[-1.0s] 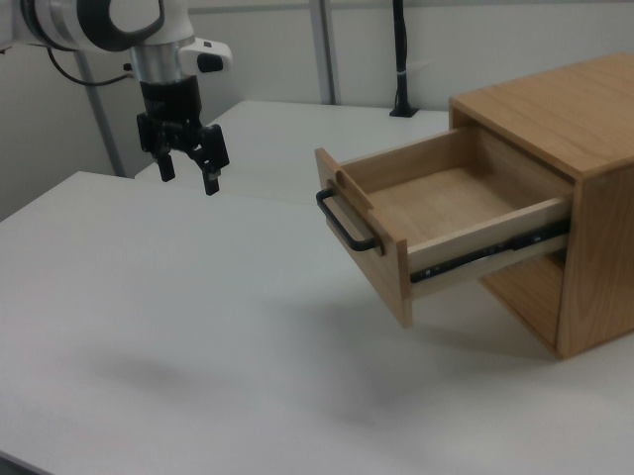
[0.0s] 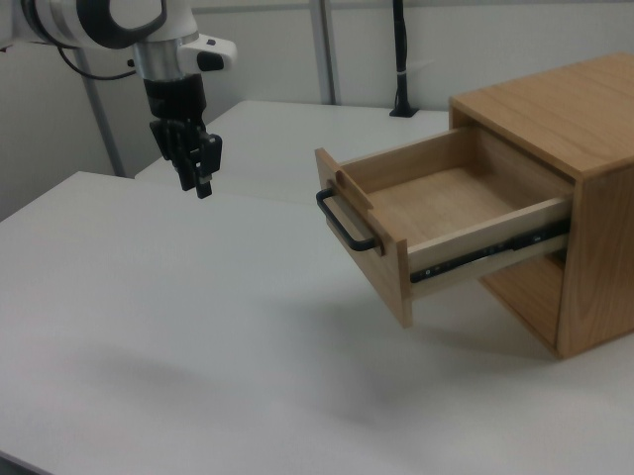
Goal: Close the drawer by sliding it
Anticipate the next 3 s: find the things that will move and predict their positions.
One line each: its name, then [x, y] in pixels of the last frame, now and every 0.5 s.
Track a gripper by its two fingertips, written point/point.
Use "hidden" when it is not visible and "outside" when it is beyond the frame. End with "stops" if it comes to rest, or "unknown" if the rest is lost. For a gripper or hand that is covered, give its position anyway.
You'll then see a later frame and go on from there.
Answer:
wooden drawer with black handle: [444, 218] [447, 217] [450, 216] [496, 201] [537, 188] [562, 179] [583, 172]
gripper: [208, 196]/[191, 189] [259, 197]/[259, 196] [316, 219]/[316, 219] [376, 210]/[376, 210] [431, 191]/[431, 191] [468, 176]/[468, 176] [478, 176]/[477, 175]

